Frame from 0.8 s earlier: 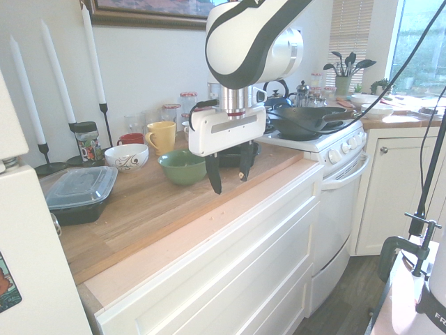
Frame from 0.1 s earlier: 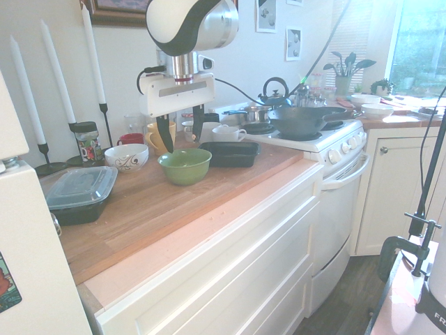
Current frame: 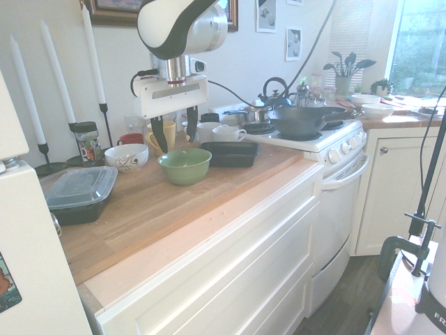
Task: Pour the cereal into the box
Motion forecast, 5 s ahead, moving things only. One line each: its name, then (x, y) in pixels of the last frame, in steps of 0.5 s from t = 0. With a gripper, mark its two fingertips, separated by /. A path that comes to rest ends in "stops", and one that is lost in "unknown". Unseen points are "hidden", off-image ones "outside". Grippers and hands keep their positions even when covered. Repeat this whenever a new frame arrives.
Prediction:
green bowl: (185, 167) (185, 167) (185, 167) (185, 167) (186, 166) (190, 163) (203, 150) (216, 136) (225, 125) (221, 121) (217, 118)
robot gripper: (166, 154)/(190, 143) (159, 170)/(182, 158) (157, 188)/(180, 174) (161, 187)/(177, 176) (164, 182)/(176, 174) (169, 175)/(178, 169) (182, 156)/(191, 152) (195, 137)/(204, 135) (205, 120)/(214, 120) (205, 112)/(212, 113) (204, 104)/(211, 107)

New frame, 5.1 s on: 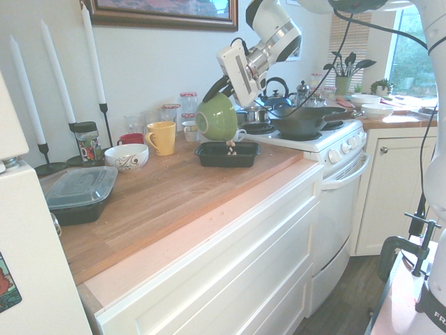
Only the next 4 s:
green bowl: (217, 117) (217, 117) (217, 117) (217, 117) (206, 121) (187, 131) (167, 153) (162, 169) (162, 169)
robot gripper: (203, 102)/(210, 106) (203, 102)/(210, 106) (203, 103)/(210, 106) (203, 103)/(210, 106) (188, 119)/(195, 117) (169, 140)/(175, 134) (151, 167)/(157, 159) (147, 183)/(153, 176) (147, 184)/(153, 177)

